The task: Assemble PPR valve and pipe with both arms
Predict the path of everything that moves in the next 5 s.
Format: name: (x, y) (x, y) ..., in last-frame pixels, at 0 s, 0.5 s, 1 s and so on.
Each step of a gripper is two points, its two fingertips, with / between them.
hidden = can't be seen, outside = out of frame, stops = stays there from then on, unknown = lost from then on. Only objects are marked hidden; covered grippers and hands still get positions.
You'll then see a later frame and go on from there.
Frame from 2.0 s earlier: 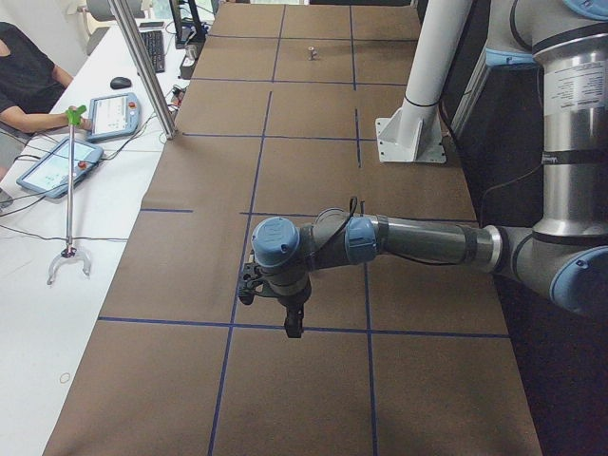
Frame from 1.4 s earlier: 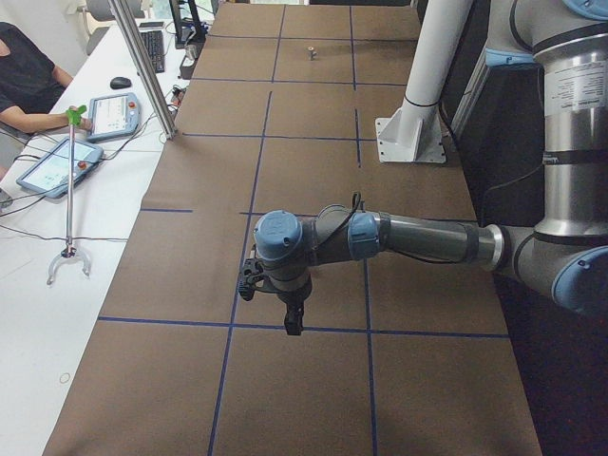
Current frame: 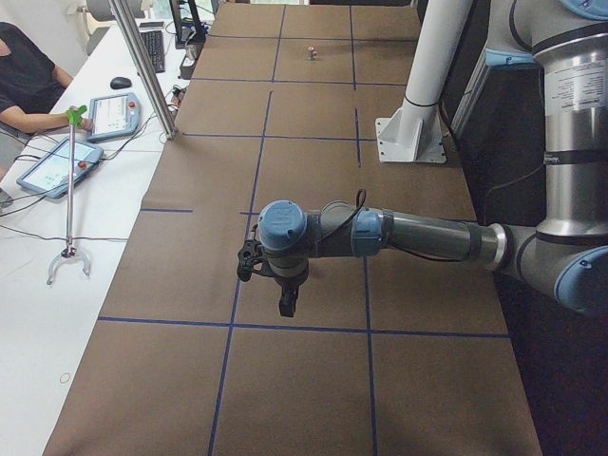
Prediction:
white and brass PPR valve: hidden (291, 248) (291, 248) (291, 248) (291, 248) (290, 243) (286, 222) (282, 200) (284, 175) (287, 149) (290, 127)
robot's left gripper: (291, 309)/(297, 275) (287, 272)/(289, 242) (282, 253)/(283, 226) (286, 247)/(286, 223) (288, 252)/(287, 229) (291, 250)/(290, 232) (290, 240)/(290, 231) (285, 205)/(285, 197) (292, 151)/(293, 144) (291, 123)/(290, 117) (293, 122)/(292, 117)

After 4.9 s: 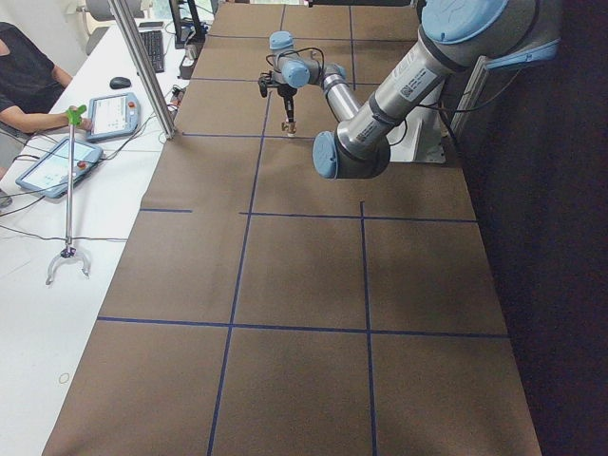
robot's left gripper: (292, 122)/(292, 117) (294, 124)/(294, 118) (296, 126)/(295, 121) (296, 127)/(295, 120) (297, 125)/(295, 110) (301, 111)/(300, 93) (303, 110)/(302, 90) stops
robot's right gripper: (312, 7)/(309, 1) (312, 7)/(308, 2) (312, 7)/(309, 2) (312, 8)/(309, 2) (310, 11)/(307, 6) (306, 31)/(303, 24) (309, 46)/(306, 38) (312, 53)/(310, 44) (313, 57)/(312, 49) (313, 57)/(312, 54) (311, 56)/(311, 54)

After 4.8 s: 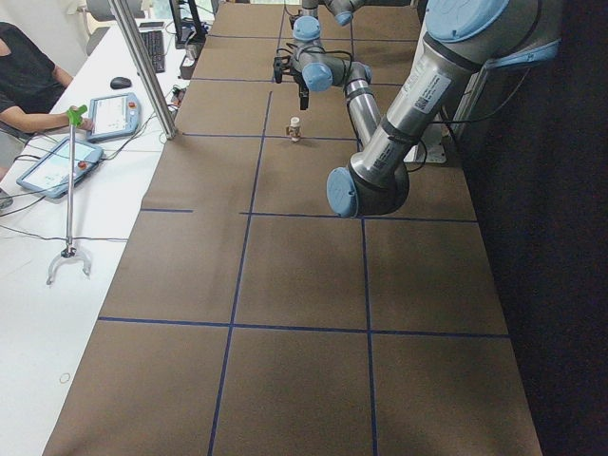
robot's left gripper: (303, 109)/(302, 89) (305, 115)/(304, 95) (301, 137)/(301, 118) (299, 162)/(300, 143) stops
robot's right gripper: (312, 56)/(312, 53) (308, 61)/(309, 59) (304, 80)/(306, 79) (298, 92)/(301, 90) (291, 107)/(294, 104) (290, 114)/(293, 111) (291, 115)/(295, 112) (293, 115)/(296, 112) stops

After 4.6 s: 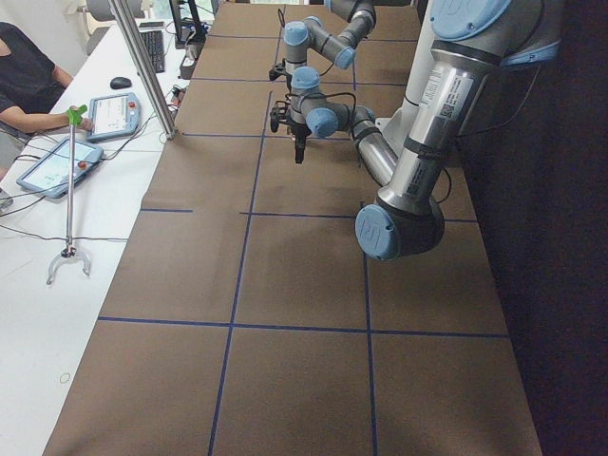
robot's left gripper: (299, 163)/(300, 144) (299, 163)/(300, 144) (299, 163)/(301, 144) (299, 163)/(301, 144) (299, 161)/(301, 142) (296, 178)/(302, 159) (292, 209)/(302, 189) (285, 241)/(300, 218) (279, 287)/(296, 260) (295, 314)/(308, 283) (302, 314)/(310, 281)
robot's right gripper: (295, 118)/(299, 115) (296, 119)/(299, 116) (294, 120)/(300, 114) (293, 120)/(302, 111) (295, 101)/(305, 93) (303, 74)/(310, 67) (304, 61)/(308, 52) (307, 38)/(308, 29) (316, 12)/(315, 5) (320, 5)/outside (321, 4)/outside

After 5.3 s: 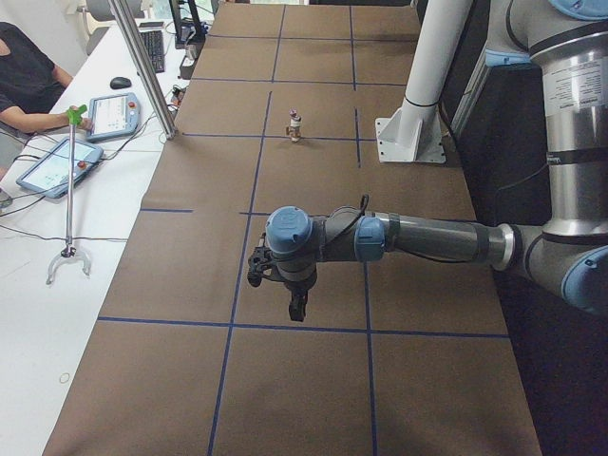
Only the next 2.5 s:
robot's left gripper: (302, 314)/(308, 281) (303, 313)/(308, 280) (306, 318)/(311, 284) (306, 317)/(311, 283) (304, 319)/(309, 285) (300, 331)/(305, 296)

